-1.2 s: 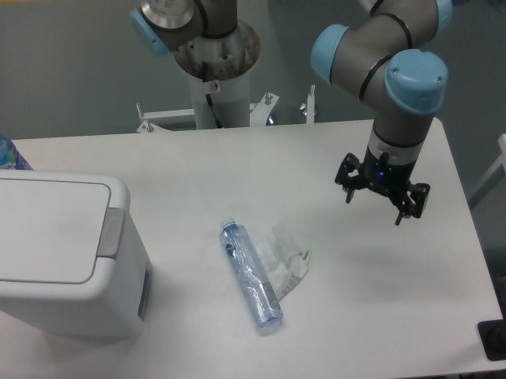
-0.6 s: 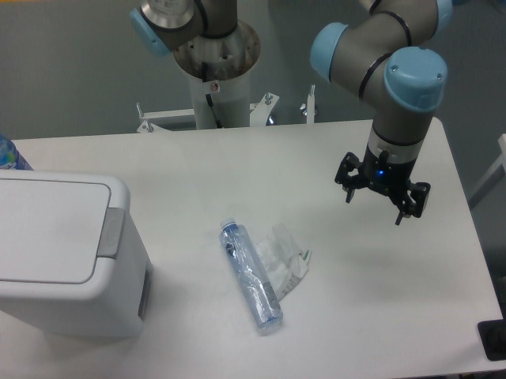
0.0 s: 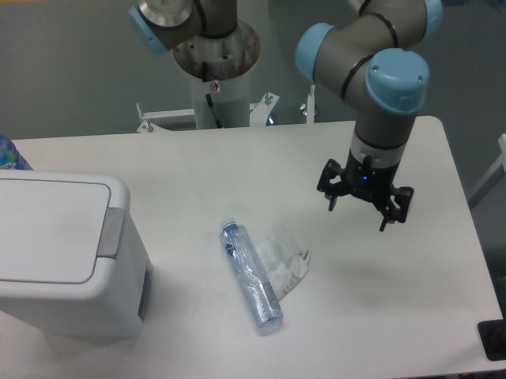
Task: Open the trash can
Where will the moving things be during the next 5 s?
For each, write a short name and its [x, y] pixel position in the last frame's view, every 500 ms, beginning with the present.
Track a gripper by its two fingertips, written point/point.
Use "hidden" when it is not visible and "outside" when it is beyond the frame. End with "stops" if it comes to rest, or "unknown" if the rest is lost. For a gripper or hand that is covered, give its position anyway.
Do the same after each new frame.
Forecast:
gripper: [384, 225]/[337, 206] [363, 236]/[312, 226] [347, 246]/[295, 237] [311, 249]/[256, 243] [265, 255]/[205, 243] [206, 256]/[146, 239] [188, 257]/[128, 239] [182, 257]/[124, 239] [178, 256]/[120, 237] stops

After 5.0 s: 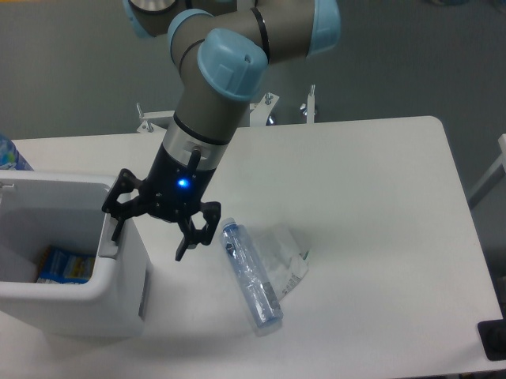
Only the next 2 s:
gripper: [177, 255]/[119, 237] [196, 262]/[136, 244] [321, 261]/[266, 254] [381, 251]/[327, 246] [391, 244]/[342, 232]

